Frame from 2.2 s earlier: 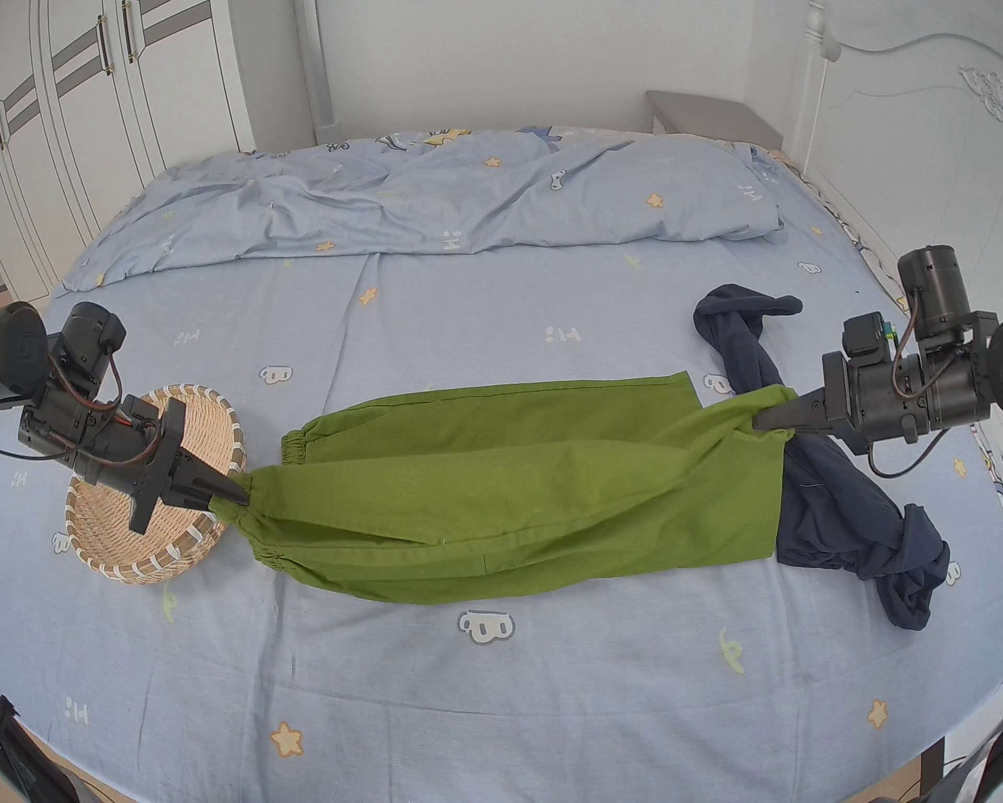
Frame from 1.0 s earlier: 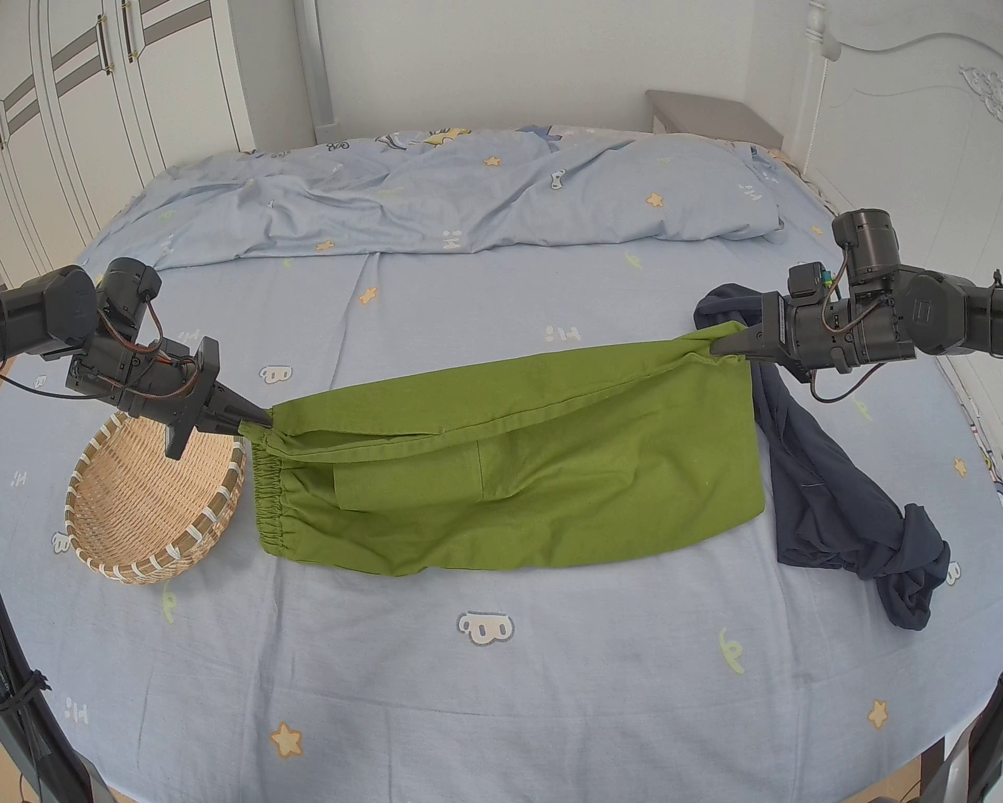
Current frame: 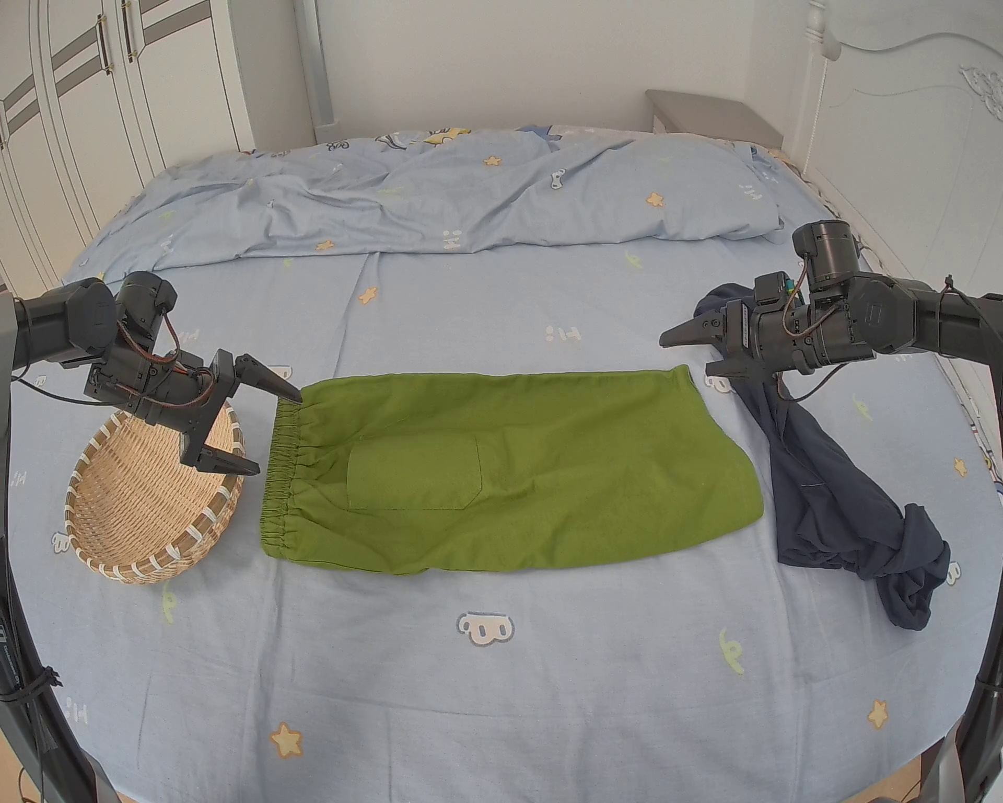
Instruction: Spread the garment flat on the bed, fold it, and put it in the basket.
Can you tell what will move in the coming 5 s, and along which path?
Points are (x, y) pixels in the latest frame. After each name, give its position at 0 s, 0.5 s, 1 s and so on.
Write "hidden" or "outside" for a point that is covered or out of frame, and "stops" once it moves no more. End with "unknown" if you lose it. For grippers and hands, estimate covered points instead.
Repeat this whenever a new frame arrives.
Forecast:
round wicker basket: (155, 485) (155, 485) (155, 485) (155, 485) (155, 485) (145, 482) (135, 477) stops
robot's left gripper: (260, 427) (295, 424) (335, 394) (338, 427) (320, 367) (286, 478) (258, 496) (280, 504) (282, 506) (291, 498) (284, 489)
robot's right gripper: (704, 356) (709, 400) (702, 461) (720, 469) (729, 453) (742, 425) (750, 413) stops

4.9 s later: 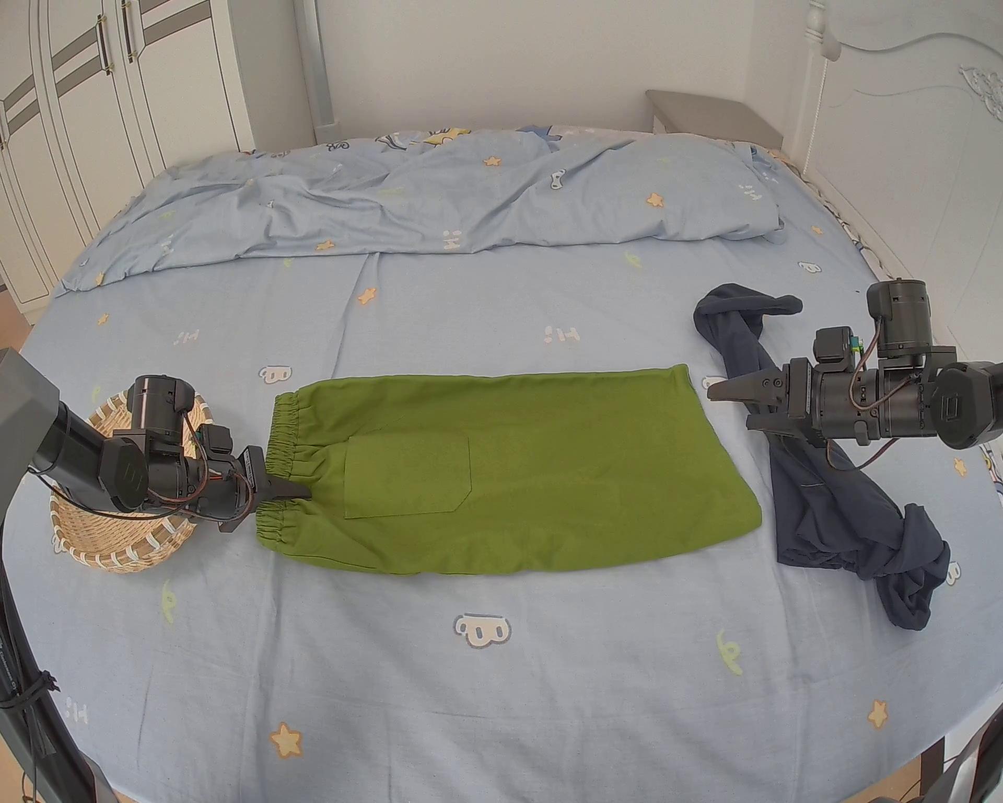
green trousers: (500, 470) (486, 466) (486, 466) (486, 466) (487, 466) (497, 485) (511, 568) (509, 664) (504, 688) (492, 688) (481, 688)
robot's left gripper: (288, 493) (262, 470) (263, 468) (264, 468) (265, 468) (258, 481) (244, 545) (233, 695) (240, 720) (222, 690) (220, 693)
robot's right gripper: (751, 411) (736, 441) (712, 468) (687, 472) (702, 467) (732, 461) (776, 506) (793, 630) (774, 660) (766, 669) (775, 658)

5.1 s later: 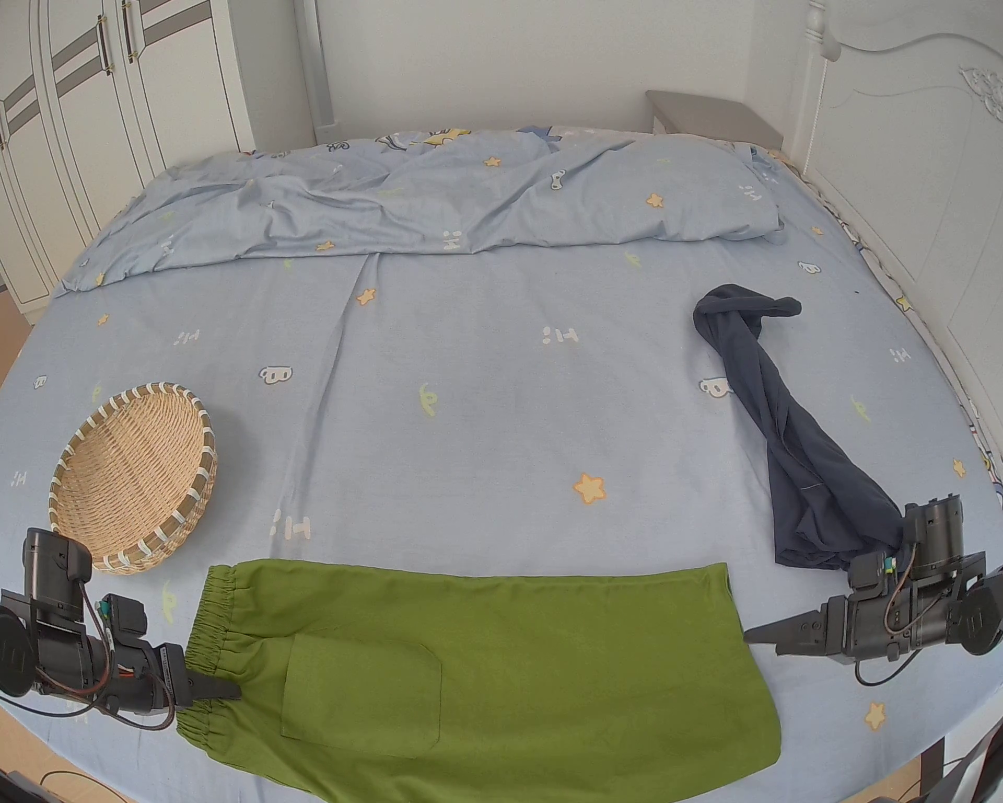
green trousers: (480, 688) (436, 682) (418, 671) (452, 678) (501, 683) (539, 690) (553, 698) (559, 698) stops
robot's left gripper: (215, 689) (156, 643) (160, 618) (246, 657) (394, 712) (532, 725) (610, 753) (638, 753) (663, 699) (527, 608) (415, 637)
robot's right gripper: (783, 642) (814, 525) (818, 489) (818, 493) (818, 497) (812, 503) (811, 506) (812, 505) (812, 505) (796, 525) (738, 638)

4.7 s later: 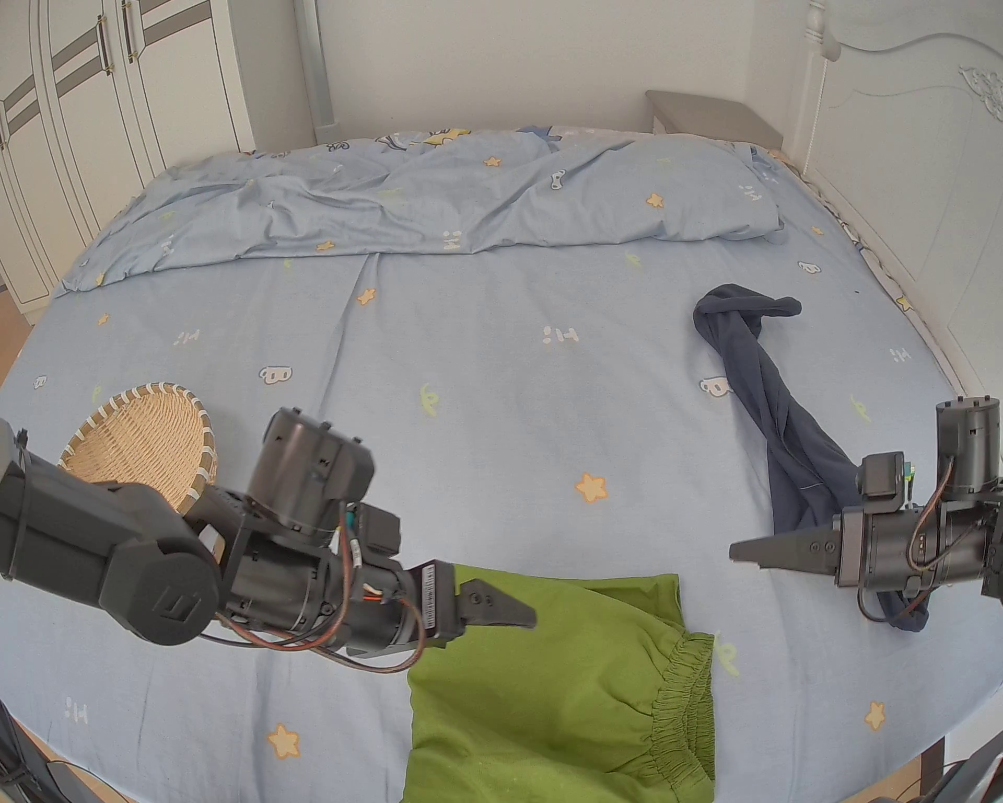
green trousers: (561, 696) (561, 696) (561, 696) (564, 695) (567, 695) (550, 678) (453, 611) (352, 526) (350, 516) (357, 506) (345, 486)
round wicker basket: (133, 478) (133, 478) (133, 478) (133, 478) (133, 478) (133, 478) (133, 478) (138, 481) (167, 492) (216, 505) (246, 513)
robot's left gripper: (470, 627) (405, 641) (413, 689) (465, 695) (499, 697) (480, 653) (392, 562) (307, 454) (313, 458) (320, 473) (332, 423)
robot's right gripper: (776, 556) (712, 676) (663, 685) (711, 639) (747, 564) (776, 504) (790, 457) (799, 440) stops

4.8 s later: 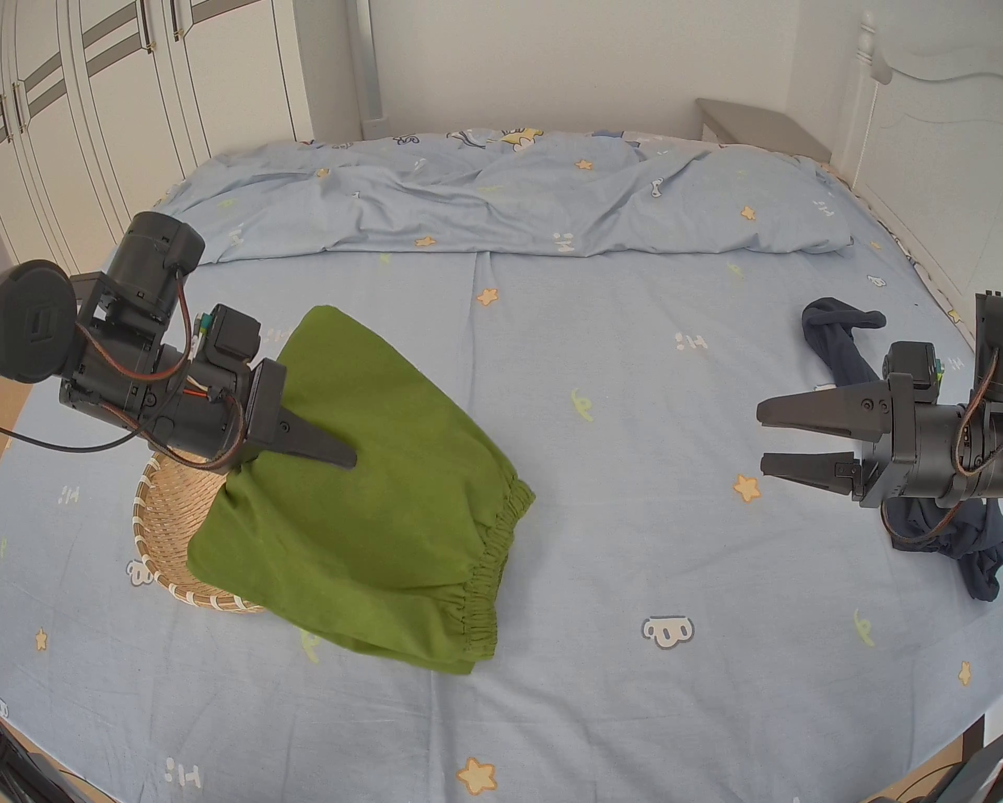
green trousers: (362, 500) (319, 465) (275, 430) (271, 459) (271, 469) stops
robot's left gripper: (327, 447) (293, 384) (207, 329) (192, 442) (205, 491) (158, 451) (72, 435) (19, 649) (68, 725) stops
robot's right gripper: (797, 444) (801, 443) (802, 447) (811, 445) (810, 449) (810, 449) (866, 501) (954, 660) (933, 750) (965, 691) (983, 665)

